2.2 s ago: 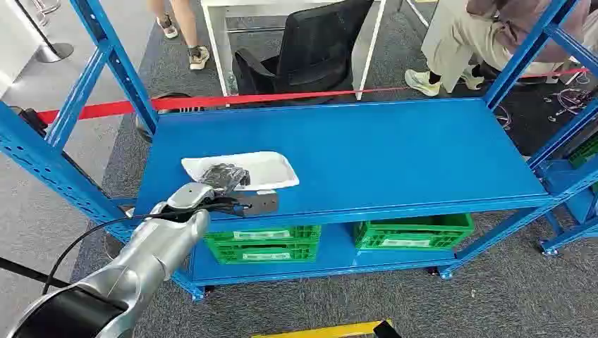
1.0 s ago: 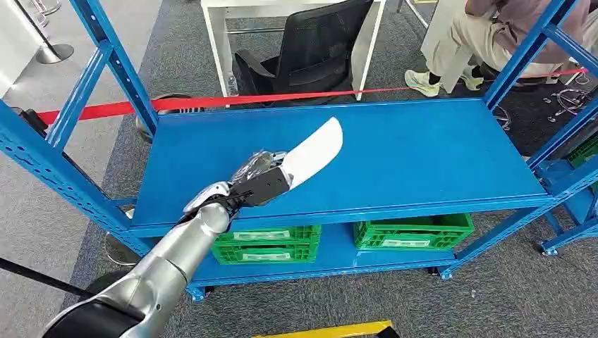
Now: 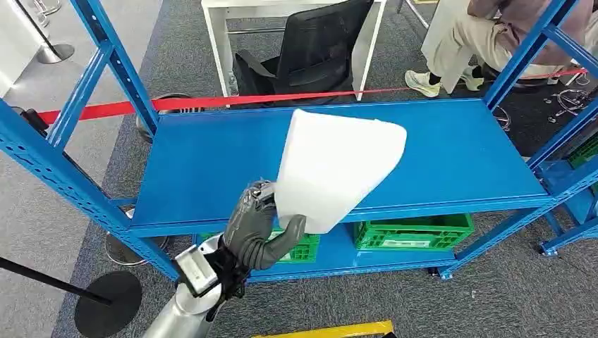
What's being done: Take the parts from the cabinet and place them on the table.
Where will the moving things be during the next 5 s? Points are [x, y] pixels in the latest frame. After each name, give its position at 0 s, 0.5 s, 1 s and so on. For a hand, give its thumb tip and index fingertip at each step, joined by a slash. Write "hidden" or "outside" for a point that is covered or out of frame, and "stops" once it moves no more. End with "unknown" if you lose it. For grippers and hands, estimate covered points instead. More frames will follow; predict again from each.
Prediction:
white plastic mirror cover: [335, 167] [315, 171] [300, 175] [300, 183] [308, 190] [316, 198] [327, 201] [335, 203] [340, 204] [343, 205] [343, 208]
left robot hand: [301, 218]/[292, 186] [285, 225]/[269, 191] [272, 232]/[249, 196] [271, 240]/[246, 201] [275, 245]/[253, 205] [278, 250]/[261, 207] [286, 251]/[273, 207] [293, 253]/[282, 209] [296, 255]/[286, 211] stops

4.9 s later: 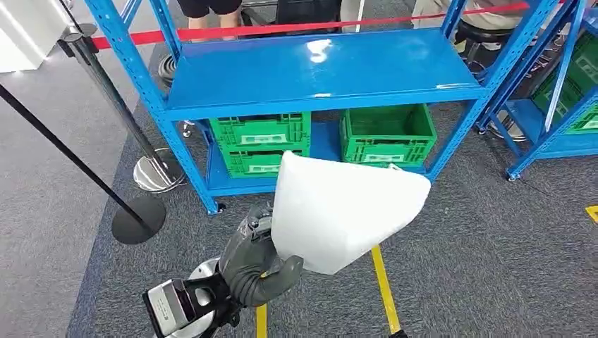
white plastic mirror cover: [342, 208] [349, 207] [354, 212] stops
left robot hand: [297, 258]/[287, 212] [302, 257]/[292, 214] [306, 261]/[297, 216] [308, 263]/[300, 218] [310, 264]/[303, 220] [312, 260]/[304, 217] stops

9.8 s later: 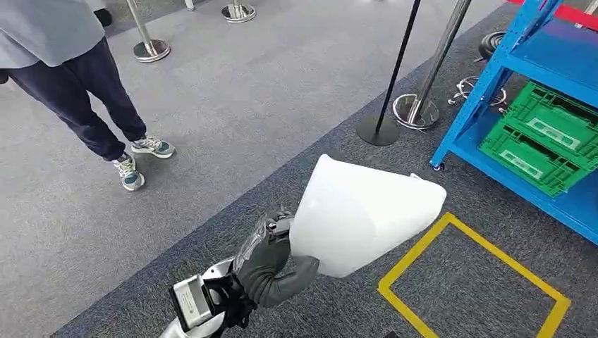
white plastic mirror cover: [359, 213] [356, 212] [362, 216] [363, 216] [364, 214] [359, 215] [357, 214] [355, 213] [356, 206] stops
left robot hand: [314, 260]/[306, 217] [311, 260]/[302, 217] [316, 263]/[309, 219] [316, 263]/[309, 219] [318, 260]/[309, 217] [313, 261]/[306, 218] [313, 259]/[306, 217] [312, 257]/[305, 216] [313, 251]/[308, 211] [314, 248]/[308, 209] [315, 246]/[308, 208]

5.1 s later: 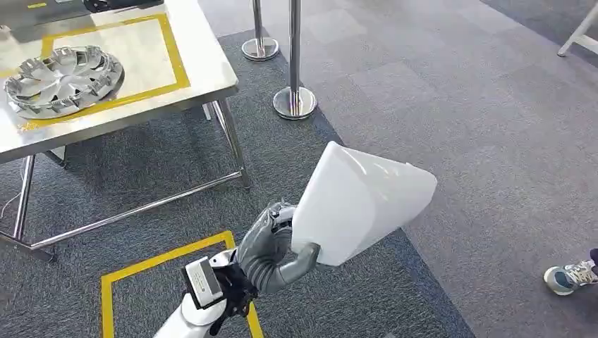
silver hubcap: [64, 82] [127, 63] [186, 51] [246, 43] [299, 42] [339, 45] [362, 47] [367, 48] [373, 53] [379, 57] [384, 63]
left robot hand: [315, 246]/[308, 207] [311, 242]/[304, 205] [315, 243]/[308, 206] [313, 241]/[307, 205] [314, 239]/[307, 203] [314, 240]/[307, 203] [315, 239]/[309, 203] [319, 241]/[313, 205] [322, 242]/[316, 206] [325, 244]/[319, 207] [327, 245]/[322, 207]

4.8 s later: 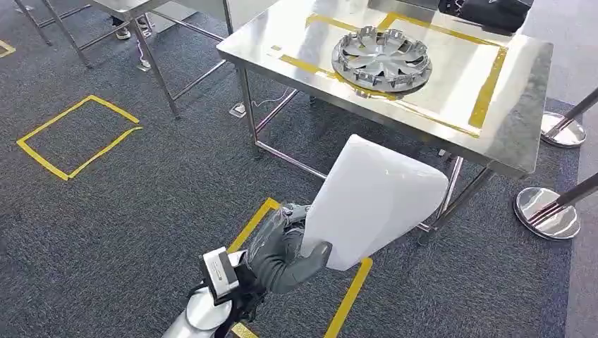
silver hubcap: [382, 60] [388, 67] [396, 77] [402, 90] [409, 104] [411, 117] [437, 135] [483, 151] [522, 165] [523, 172] [523, 179]
human hand: outside outside outside outside outside [475, 68]/[460, 75] [488, 100]/[476, 109] [534, 70]/[523, 73] [572, 31]/[562, 29] [555, 29]/[544, 30] [537, 28]/[526, 32]

